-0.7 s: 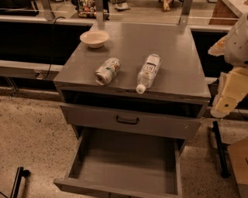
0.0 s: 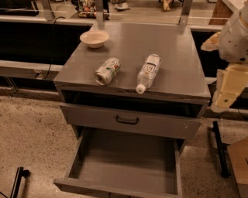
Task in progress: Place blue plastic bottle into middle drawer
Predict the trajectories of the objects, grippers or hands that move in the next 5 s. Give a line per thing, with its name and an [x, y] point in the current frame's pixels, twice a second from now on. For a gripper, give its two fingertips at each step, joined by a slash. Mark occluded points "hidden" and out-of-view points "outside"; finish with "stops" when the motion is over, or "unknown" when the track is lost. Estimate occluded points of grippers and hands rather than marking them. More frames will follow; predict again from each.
clear plastic bottle with blue-white label: [149, 73] [149, 73] [149, 73] [149, 73] [149, 73] [149, 73] [150, 73] [150, 73] [157, 72] [171, 79] [176, 91]
robot gripper with yellow fingers: [202, 48]/[215, 110] [187, 39]/[210, 100] [174, 38]/[207, 91] [162, 42]/[202, 85] [150, 51]/[192, 85] [137, 60]/[183, 84] [136, 70]/[171, 85] [138, 76]/[159, 85] [143, 73]/[161, 84] [155, 77]/[171, 93] [160, 88]/[175, 106]

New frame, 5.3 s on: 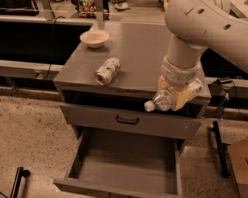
clear plastic bottle with blue-white label: [176, 95] [172, 104] [166, 114] [163, 126] [161, 151] [157, 157] [151, 163] [144, 165] [138, 166] stops
robot gripper with yellow fingers: [160, 91]/[174, 110] [158, 99]/[169, 118] [154, 106]/[161, 126] [152, 116]/[156, 137] [150, 142]/[154, 162] [147, 148]/[150, 167] [142, 154]/[145, 172] [136, 157]/[138, 173] [130, 159]/[131, 174] [129, 158]/[129, 171] [130, 158]/[130, 172]

